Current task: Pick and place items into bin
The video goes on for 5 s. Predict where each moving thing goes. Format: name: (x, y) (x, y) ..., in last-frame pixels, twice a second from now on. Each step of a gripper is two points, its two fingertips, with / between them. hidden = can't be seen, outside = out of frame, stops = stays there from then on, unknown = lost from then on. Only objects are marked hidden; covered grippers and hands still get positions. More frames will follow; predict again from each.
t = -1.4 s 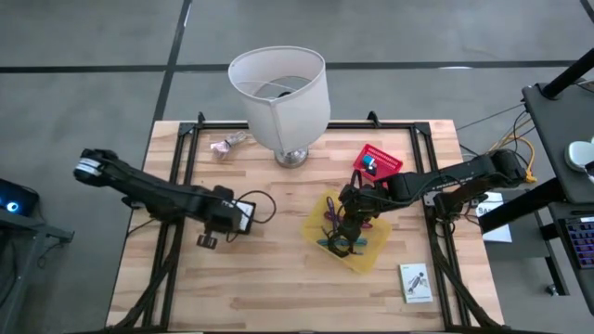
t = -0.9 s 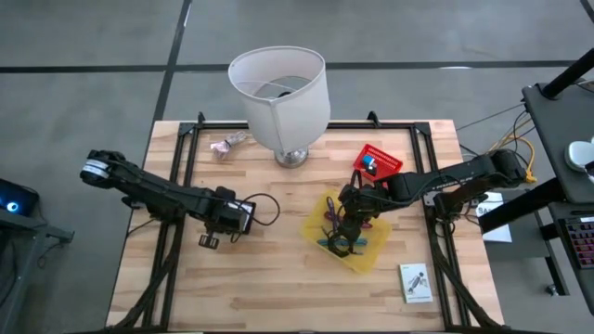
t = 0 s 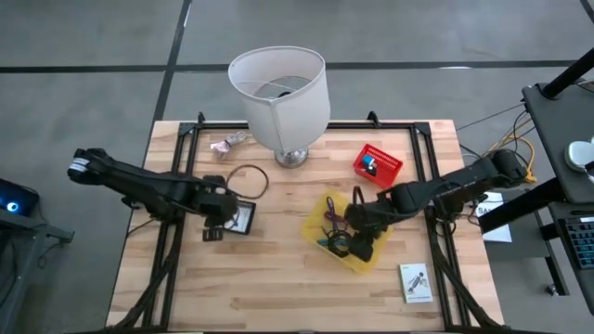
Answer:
white product box: (416, 283) (416, 283) (416, 283) (416, 283) (416, 283) (416, 283) (416, 283) (414, 282) (411, 281) (401, 278) (364, 268)
robot's left gripper: (230, 212)/(230, 218) (224, 202)/(225, 208) (225, 201)/(226, 207) (226, 202)/(227, 209) stops
robot's right gripper: (354, 246)/(356, 242) (393, 276)/(398, 273) (411, 281)/(416, 278) (420, 281)/(424, 277) (409, 296)/(414, 293) (402, 301)/(412, 296) (399, 299)/(409, 295) (404, 298)/(410, 296) (408, 300)/(409, 300) (401, 303)/(401, 303) (390, 316)/(390, 316)

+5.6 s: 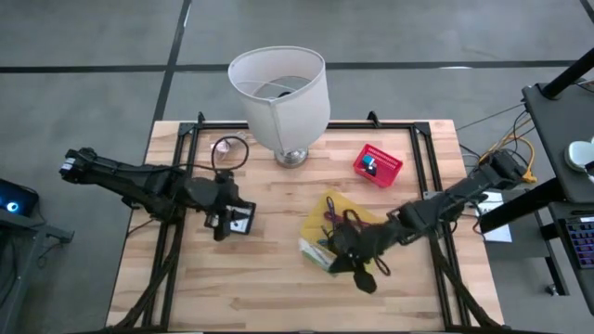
white product box: (319, 256) (302, 246) (301, 245) (288, 241) (275, 236) (263, 232) (254, 216) (238, 213) (221, 211) stops
robot's left gripper: (252, 207)/(252, 214) (277, 225)/(274, 234) (293, 225)/(287, 242) (293, 230)/(290, 238) (288, 233)/(287, 234) (259, 224)/(258, 226) (249, 209)/(250, 210) (251, 206)/(251, 208) (229, 204)/(229, 206) (225, 204)/(224, 206) (222, 210)/(221, 211)
robot's right gripper: (330, 271)/(330, 271) (317, 260)/(317, 260) (316, 258)/(316, 258) (315, 255)/(315, 255) (316, 254)/(316, 254) (327, 254)/(327, 254) (325, 231)/(325, 231) (331, 222)/(331, 222) (319, 212)/(319, 212) (312, 201)/(312, 201) (312, 200)/(312, 200)

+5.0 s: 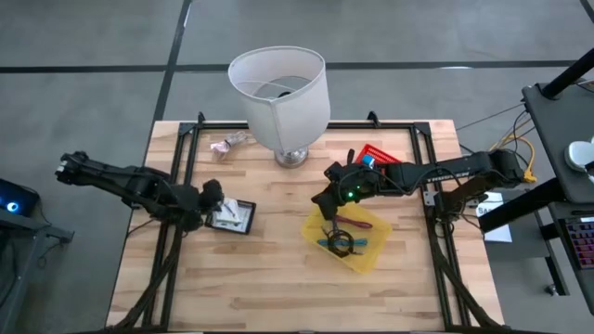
robot's left gripper: (222, 210)/(221, 211) (227, 211)/(226, 212) (230, 216)/(229, 216) (232, 210)/(227, 211) (231, 201)/(221, 206) (229, 191)/(223, 205) (241, 198)/(239, 209) (245, 201)/(245, 202) (245, 199)/(245, 199) (234, 186)/(234, 186) (225, 192)/(225, 192)
robot's right gripper: (312, 200)/(312, 200) (312, 200)/(312, 200) (312, 200)/(312, 200) (312, 200)/(312, 200) (311, 200)/(312, 200) (311, 199)/(311, 199) (309, 191)/(309, 191) (308, 190)/(308, 190) (306, 190)/(306, 190) (307, 189)/(307, 189) (296, 195)/(296, 195)

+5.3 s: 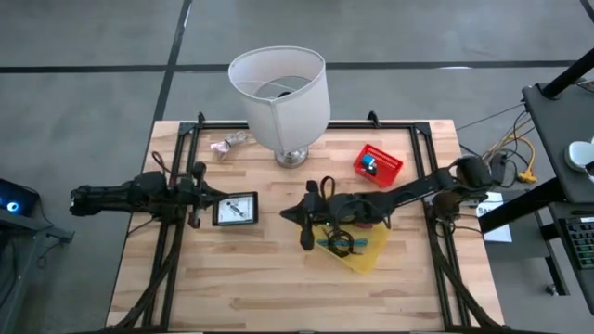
robot's right gripper: (280, 214)/(280, 214) (320, 198)/(320, 198) (365, 193)/(365, 193) (374, 201)/(374, 201) stops

